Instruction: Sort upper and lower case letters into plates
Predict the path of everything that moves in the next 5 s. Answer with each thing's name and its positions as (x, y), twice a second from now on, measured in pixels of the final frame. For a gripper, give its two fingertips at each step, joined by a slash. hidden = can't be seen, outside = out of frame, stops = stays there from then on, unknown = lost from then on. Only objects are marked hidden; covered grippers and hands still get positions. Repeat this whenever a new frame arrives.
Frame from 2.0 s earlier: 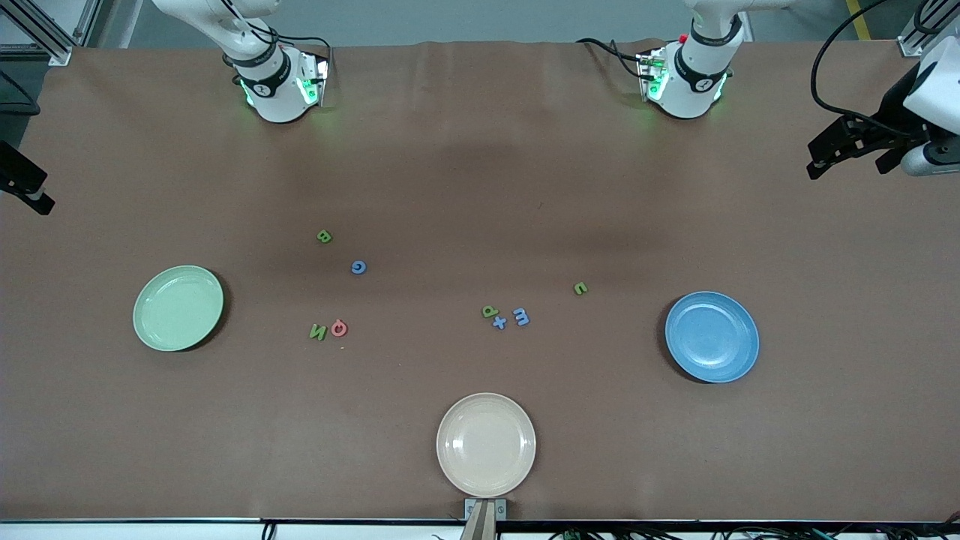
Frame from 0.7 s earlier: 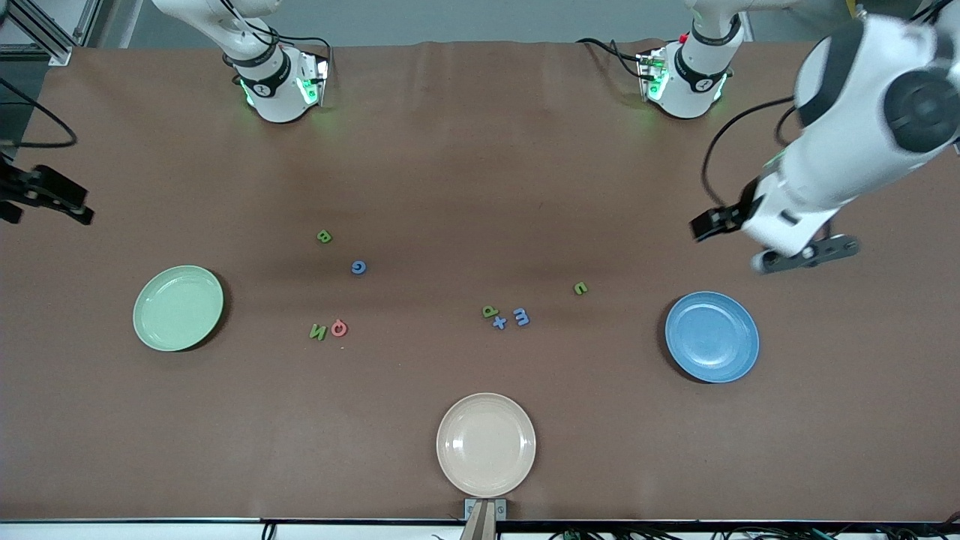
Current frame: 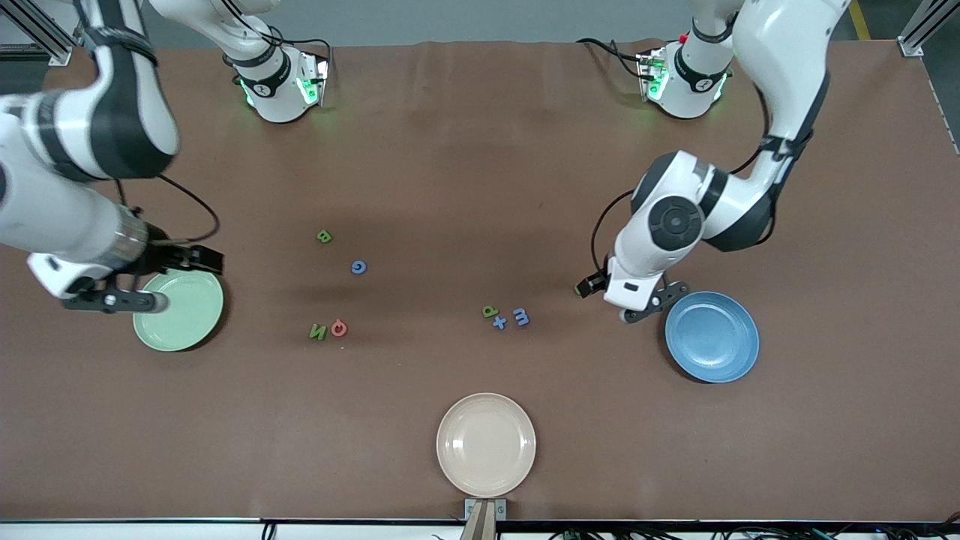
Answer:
green letter u: (579, 288) hidden hidden hidden hidden hidden hidden hidden hidden (711, 330) (711, 330)
robot's left gripper: (591, 290)/(628, 271) (580, 298)/(609, 281) (577, 299)/(601, 284) (576, 298)/(595, 285) (578, 294)/(587, 289) (616, 320)/(625, 314) (708, 336)/(718, 331) (712, 336)/(729, 328) (672, 334)/(707, 313) (568, 316)/(604, 297) (521, 321)/(548, 304)
robot's right gripper: (166, 268)/(217, 269) (241, 308)/(283, 312) (277, 326)/(311, 332) (292, 333)/(318, 339) (300, 331)/(325, 338) (306, 331)/(327, 337) (307, 331)/(325, 336) (308, 332)/(323, 336) (315, 331)/(328, 334) (315, 329)/(328, 331) (247, 309)/(262, 309)

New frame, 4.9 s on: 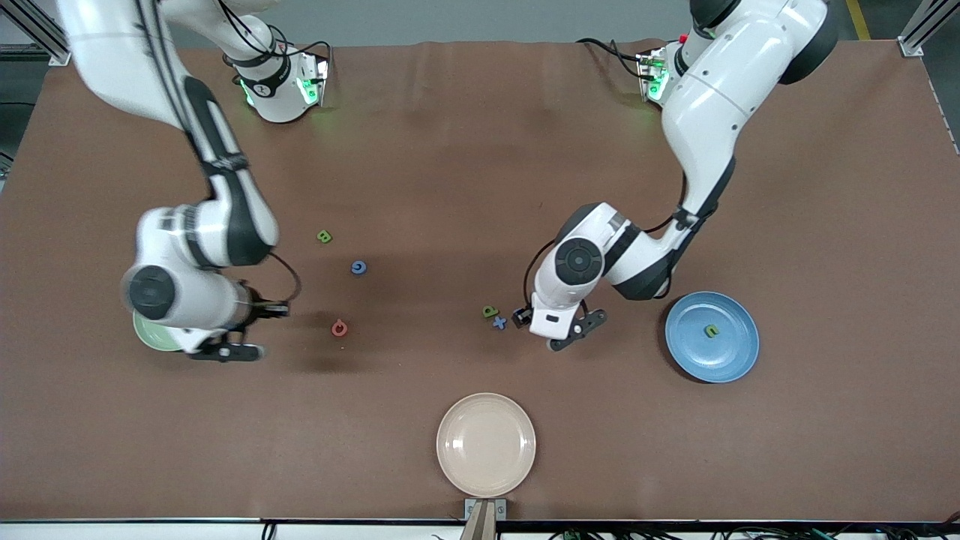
blue letter m: (521, 316) hidden hidden hidden hidden hidden (710, 348) stops
robot's left gripper: (525, 321)/(553, 303) (513, 328)/(537, 311) (517, 324)/(526, 317) (580, 340)/(590, 332) (689, 340)/(700, 333) (713, 341)/(728, 332) (669, 348)/(702, 324) (536, 333)/(557, 303) (502, 342)/(510, 310) (504, 339)/(509, 310) (498, 331)/(503, 308)
robot's right gripper: (267, 312)/(282, 312) (157, 300)/(171, 298) (181, 300)/(194, 299) (190, 294)/(203, 293) (179, 296)/(211, 292) (219, 299)/(257, 301) (280, 315)/(318, 322) (316, 331)/(352, 339) (331, 324)/(360, 329) (332, 323)/(355, 327) (332, 323)/(353, 327)

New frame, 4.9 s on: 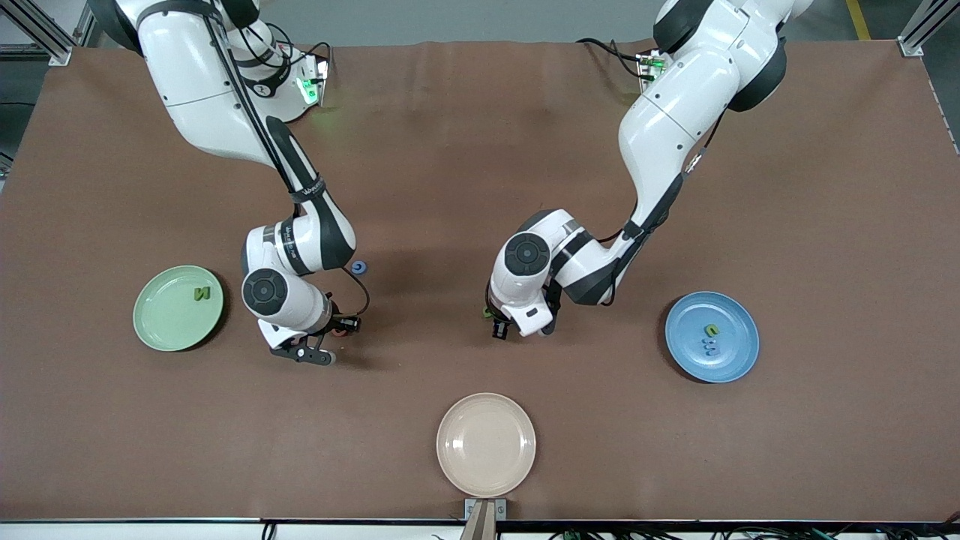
robot's left gripper: (498, 332)/(503, 308) (498, 326)/(501, 316) (558, 359)/(560, 348) (632, 351)/(638, 340) (690, 347)/(697, 337) (666, 350)/(685, 323) (568, 333)/(586, 296) (510, 331)/(520, 293) (494, 328)/(497, 296) (488, 322)/(490, 297) (487, 315)/(488, 305)
robot's right gripper: (332, 323)/(353, 327) (328, 325)/(349, 329) (326, 327)/(346, 331) (329, 328)/(343, 331) (324, 326)/(338, 328) (226, 300)/(243, 301) (148, 302)/(164, 301) (157, 300)/(173, 298) (167, 294)/(182, 293) (159, 293)/(190, 290) (208, 276)/(248, 277)

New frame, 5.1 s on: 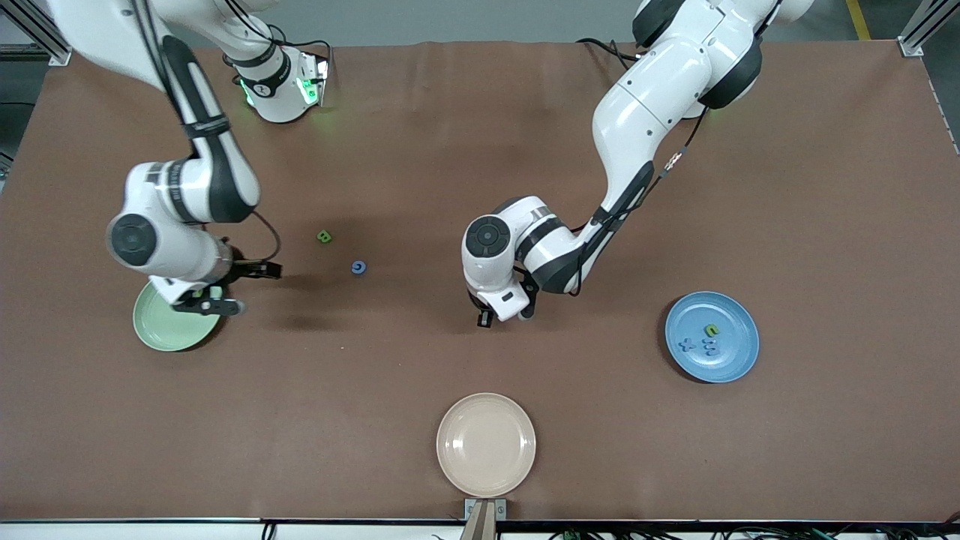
robot's left gripper: (488, 316)/(490, 305) (533, 327)/(539, 317) (617, 332)/(625, 322) (702, 325)/(712, 316) (714, 332)/(723, 322) (704, 349)/(731, 319) (731, 343)/(770, 313) (800, 285)/(861, 269) (840, 231)/(911, 226) (826, 165)/(894, 161) (820, 150)/(887, 147)
robot's right gripper: (237, 272)/(277, 274) (306, 265)/(345, 271) (326, 265)/(362, 272) (334, 266)/(361, 272) (340, 264)/(367, 269) (343, 263)/(369, 269) (347, 267)/(370, 272) (353, 269)/(367, 272) (354, 268)/(367, 270) (270, 268)/(285, 268) (173, 291)/(188, 290)

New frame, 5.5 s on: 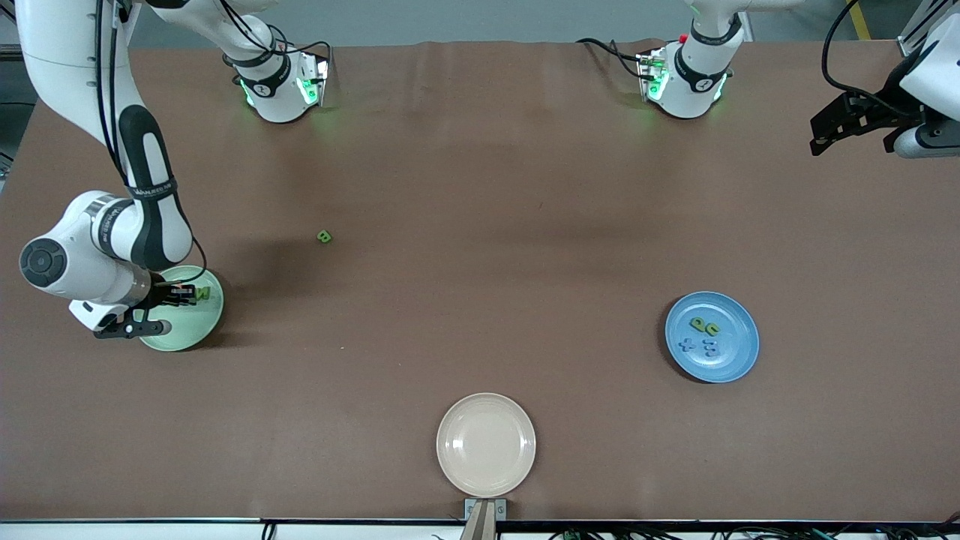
robot's right gripper: (179, 302)/(193, 301) (186, 308)/(200, 307) (182, 312)/(204, 310) (193, 300)/(231, 290) (263, 268)/(299, 250) (293, 256)/(326, 237) (300, 252)/(329, 235) (302, 249)/(330, 232) (319, 242)/(347, 226) (313, 244)/(342, 229) (314, 244)/(334, 234)

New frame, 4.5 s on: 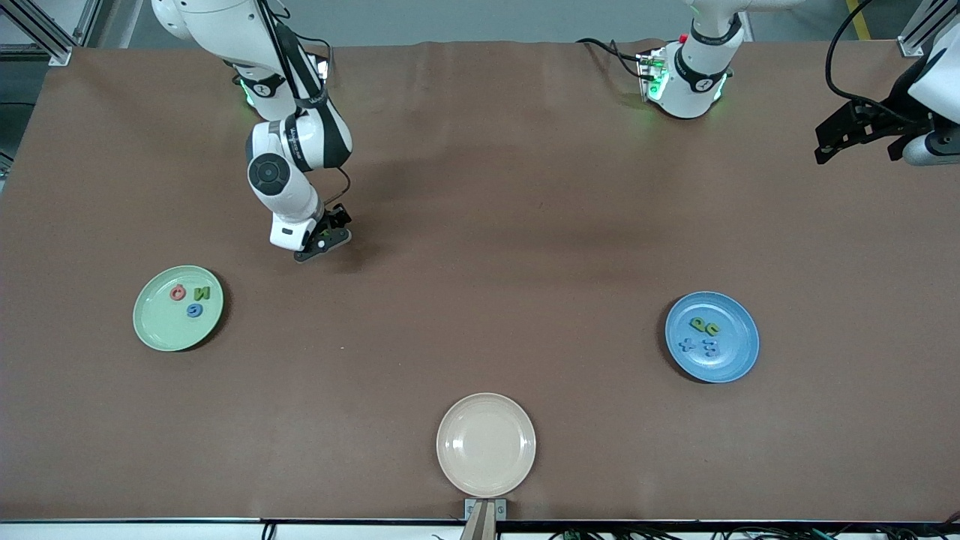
robot's right gripper: (313, 244)/(342, 229) (314, 244)/(334, 234) (315, 243)/(328, 237) (312, 245)/(324, 240) (267, 269)/(281, 263) (159, 298)/(173, 290) (143, 320)/(157, 311) (155, 332)/(168, 323) (154, 331)/(177, 314) (129, 300)/(166, 278) (128, 259)/(173, 250)

